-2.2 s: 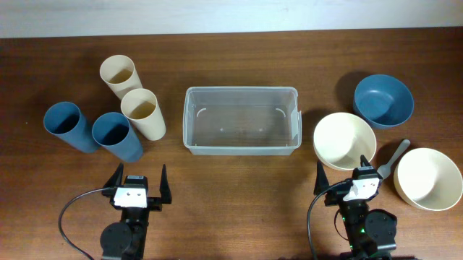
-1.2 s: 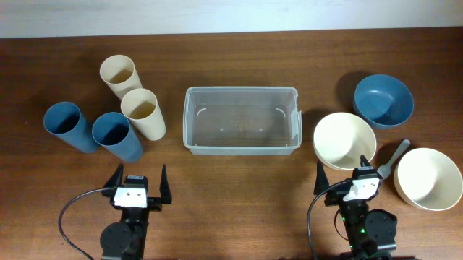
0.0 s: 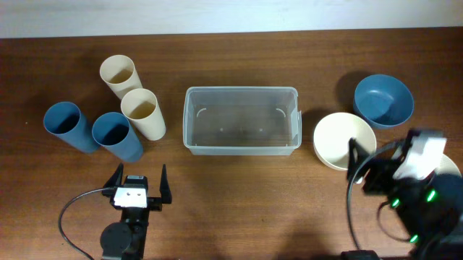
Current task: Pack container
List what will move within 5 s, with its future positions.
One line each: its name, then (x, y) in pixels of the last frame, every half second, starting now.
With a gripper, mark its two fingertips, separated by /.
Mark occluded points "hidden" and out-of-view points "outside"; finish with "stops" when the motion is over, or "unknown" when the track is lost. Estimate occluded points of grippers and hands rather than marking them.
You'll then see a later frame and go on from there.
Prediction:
cream bowl: (344, 141) (344, 141) (344, 141) (344, 141) (343, 142) (339, 144) (335, 146) (333, 144) (333, 144) (333, 146) (331, 151)
robot's right gripper: (352, 139)/(398, 141) (347, 117)/(389, 127) (347, 132)/(380, 152) (362, 147)/(386, 168) (356, 155)/(368, 165) (357, 163)/(357, 163) (359, 162)/(359, 162) (373, 136)/(375, 137) (350, 154)/(363, 163) (348, 165)/(353, 169) (350, 168)/(350, 168)

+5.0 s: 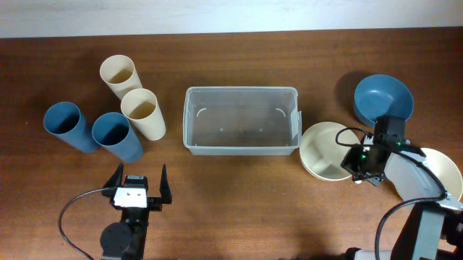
cream bowl: (331, 151) (341, 142) (349, 121) (315, 96) (264, 104) (241, 117) (234, 121) (233, 121) (233, 121) (233, 121) (239, 121)
robot's right gripper: (350, 168)/(350, 168) (365, 157)/(365, 157) (374, 137)/(374, 137) (343, 101)/(343, 101) (280, 105)/(280, 105) (265, 117)/(265, 117) (263, 116)/(267, 117) (262, 117)/(267, 117) (237, 124)/(248, 122) (242, 128)/(254, 125) (247, 129)/(259, 126)

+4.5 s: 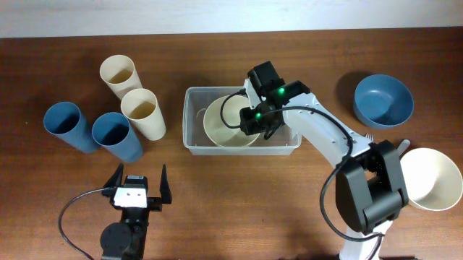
cream bowl: (233, 121) (239, 121) (246, 121) (251, 121) (255, 121) stops
robot's right gripper: (242, 128)/(254, 126) (247, 129)/(259, 126) (254, 129)/(267, 126) (253, 127)/(277, 123) (246, 103)/(278, 97) (345, 81)/(378, 99) (388, 103)/(415, 128) (379, 115)/(402, 138) (372, 116)/(396, 139) (392, 114)/(417, 141) (410, 139)/(431, 169)

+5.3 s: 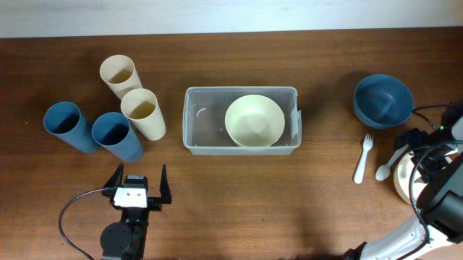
robot's right gripper: (397, 151)/(415, 179) (406, 163)/(406, 164) (403, 167)/(403, 167) (411, 146)/(411, 146) (416, 149)/(420, 154) (440, 157)/(452, 176) (437, 178)/(449, 198) (432, 159)/(452, 185) (430, 140)/(452, 164) (407, 140)/(427, 168) (399, 164)/(410, 182)

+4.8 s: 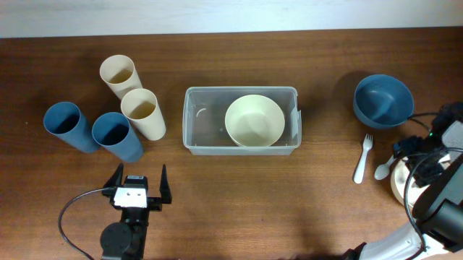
cream bowl: (425, 182) (423, 194) (423, 187) (422, 181) (422, 180) (422, 180) (422, 180) (422, 180) (416, 172) (399, 155) (388, 149)
white plastic fork: (363, 158) (363, 158) (363, 158) (363, 158) (363, 158) (363, 158) (363, 158) (363, 158) (363, 158) (352, 156) (348, 156)
white plastic spoon: (391, 160) (391, 160) (391, 160) (391, 160) (391, 160) (391, 160) (391, 160) (391, 160) (388, 155) (375, 144) (370, 134)
robot's right gripper: (397, 159)/(413, 184) (405, 172)/(405, 172) (402, 175)/(402, 175) (408, 150)/(408, 150) (408, 153)/(413, 159) (425, 160)/(440, 183) (451, 169)/outside (436, 190)/(451, 213) (418, 197)/(425, 209) (409, 181)/(409, 181) (398, 175)/(398, 175)

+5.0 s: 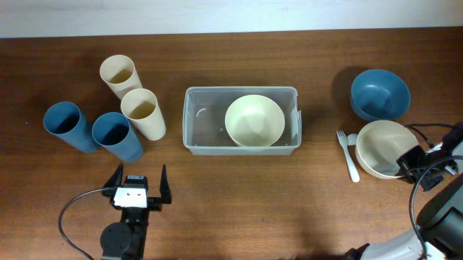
cream bowl: (388, 149) (376, 142) (364, 128) (314, 101) (272, 103) (265, 103) (257, 109) (253, 117) stops
robot's right gripper: (398, 175)/(398, 175) (385, 166)/(385, 166) (368, 146)/(368, 146) (328, 105)/(328, 105) (288, 107)/(288, 107) (290, 109)/(290, 109) (282, 116)/(282, 116) (273, 118)/(280, 119) (273, 111)/(286, 113) (362, 79)/(385, 93) (376, 99)/(394, 116)

